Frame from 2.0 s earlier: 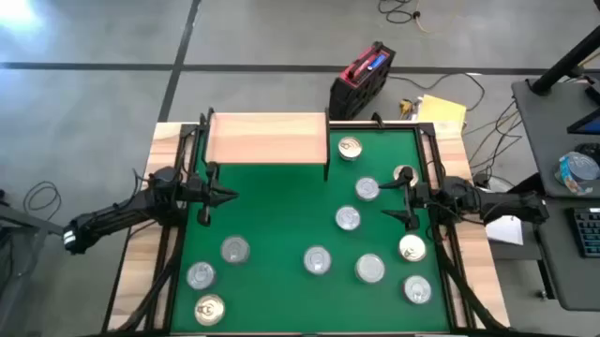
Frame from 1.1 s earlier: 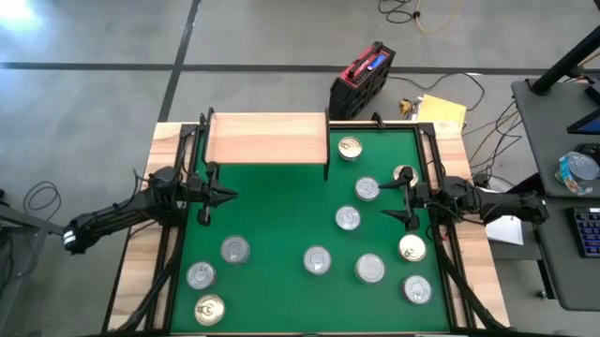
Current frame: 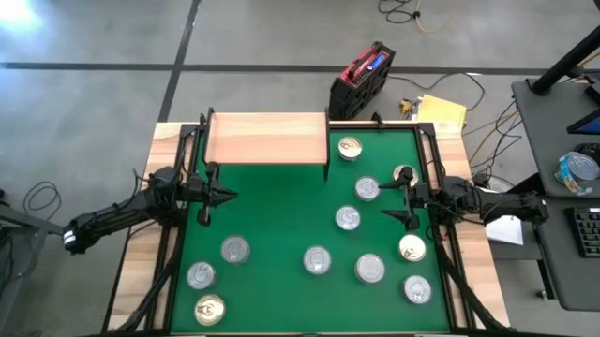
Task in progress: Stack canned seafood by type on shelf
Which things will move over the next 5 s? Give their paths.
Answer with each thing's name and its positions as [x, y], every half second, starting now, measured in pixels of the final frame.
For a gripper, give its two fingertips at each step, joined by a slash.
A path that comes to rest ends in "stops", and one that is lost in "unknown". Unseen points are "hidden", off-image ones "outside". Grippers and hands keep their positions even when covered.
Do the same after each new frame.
robot's left gripper: [238, 195]/[238, 196] [238, 195]/[238, 196] [231, 169]/[231, 170] [226, 166]/[226, 167] [232, 174]/[231, 174] [240, 178]/[240, 179] [254, 174]/[254, 176] [253, 167]/[253, 168] [256, 169]/[257, 170] [259, 167]/[259, 168] [265, 162]/[265, 163]
robot's right gripper: [378, 214]/[375, 192] [377, 214]/[375, 192] [377, 214]/[375, 192] [380, 209]/[376, 190] [384, 207]/[378, 188] [379, 185]/[382, 166] [365, 166]/[375, 149] [364, 168]/[377, 154] [364, 179]/[375, 164] [356, 171]/[367, 157] [356, 175]/[370, 164]

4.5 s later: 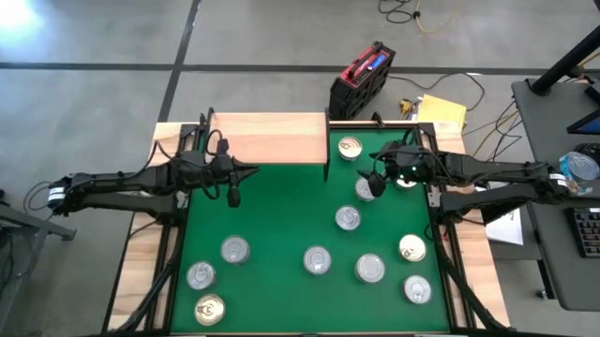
silver seafood can: [367, 189] [366, 190] [365, 190] [365, 191] [360, 194] [354, 196] [344, 196] [335, 195] [331, 195] [327, 198] [317, 209]
robot's left gripper: [259, 167]/[259, 168] [265, 162]/[265, 163] [265, 161]/[266, 162] [266, 161]/[266, 162] [266, 161]/[266, 162] [267, 169]/[268, 170] [268, 181]/[268, 182] [273, 192]/[273, 193] [278, 191]/[278, 191] [282, 195]/[282, 195] [283, 199]/[283, 199]
robot's right gripper: [356, 171]/[367, 157] [356, 175]/[370, 164] [369, 184]/[371, 183] [372, 188]/[372, 188] [359, 195]/[359, 195] [374, 186]/[374, 186] [364, 196]/[364, 195] [349, 194]/[349, 194] [337, 188]/[337, 188] [327, 201]/[328, 201] [321, 205]/[321, 205]

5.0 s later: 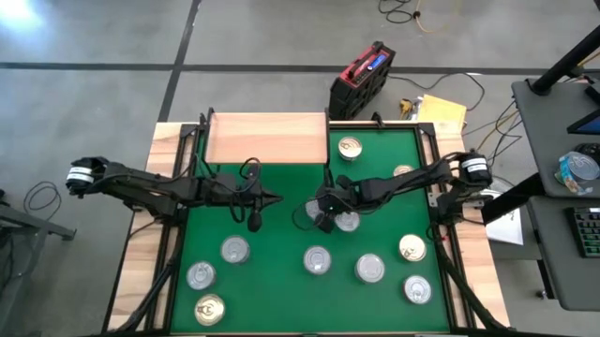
robot's right gripper: [321, 205]/[321, 205] [331, 190]/[331, 190] [324, 198]/[327, 192] [318, 207]/[326, 193] [317, 209]/[325, 193] [319, 210]/[324, 201] [321, 205]/[321, 205] [319, 206]/[319, 206] [315, 206]/[315, 206] [319, 211]/[323, 203] [317, 217]/[321, 207]

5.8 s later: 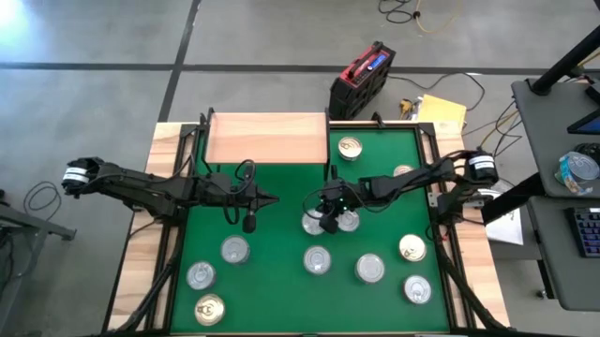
robot's right gripper: [316, 210]/[316, 210] [318, 211]/[318, 211] [317, 218]/[319, 210] [309, 222]/[314, 202] [315, 227]/[320, 207] [314, 227]/[318, 213] [313, 223]/[313, 223] [313, 211]/[313, 211] [316, 207]/[316, 207] [316, 221]/[322, 212] [305, 222]/[317, 209]

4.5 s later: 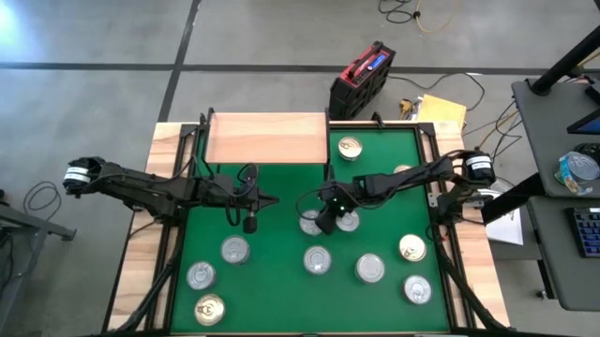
robot's right gripper: [316, 221]/[322, 212] [305, 222]/[317, 209] [304, 219]/[319, 204] [307, 229]/[322, 214] [306, 230]/[320, 216] [310, 223]/[313, 219] [311, 219]/[312, 219] [311, 210]/[311, 210] [311, 211]/[311, 211] [310, 215]/[315, 207] [310, 217]/[316, 208]

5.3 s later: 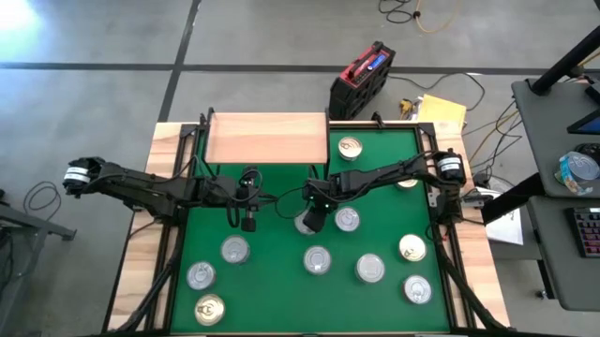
robot's left gripper: [277, 199]/[277, 199] [277, 199]/[277, 199] [277, 199]/[277, 199] [277, 199]/[277, 199] [278, 210]/[278, 210] [294, 221]/[294, 221] [299, 226]/[299, 226] [295, 230]/[295, 230] [296, 230]/[296, 230] [296, 230]/[296, 230] [298, 232]/[298, 235]
robot's right gripper: [313, 216]/[316, 211] [312, 213]/[312, 213] [308, 212]/[308, 212] [312, 211]/[312, 211] [318, 203]/[318, 203] [320, 201]/[320, 201] [319, 211]/[321, 209] [315, 218]/[320, 210] [312, 220]/[319, 210] [305, 228]/[310, 220] [311, 226]/[313, 221]

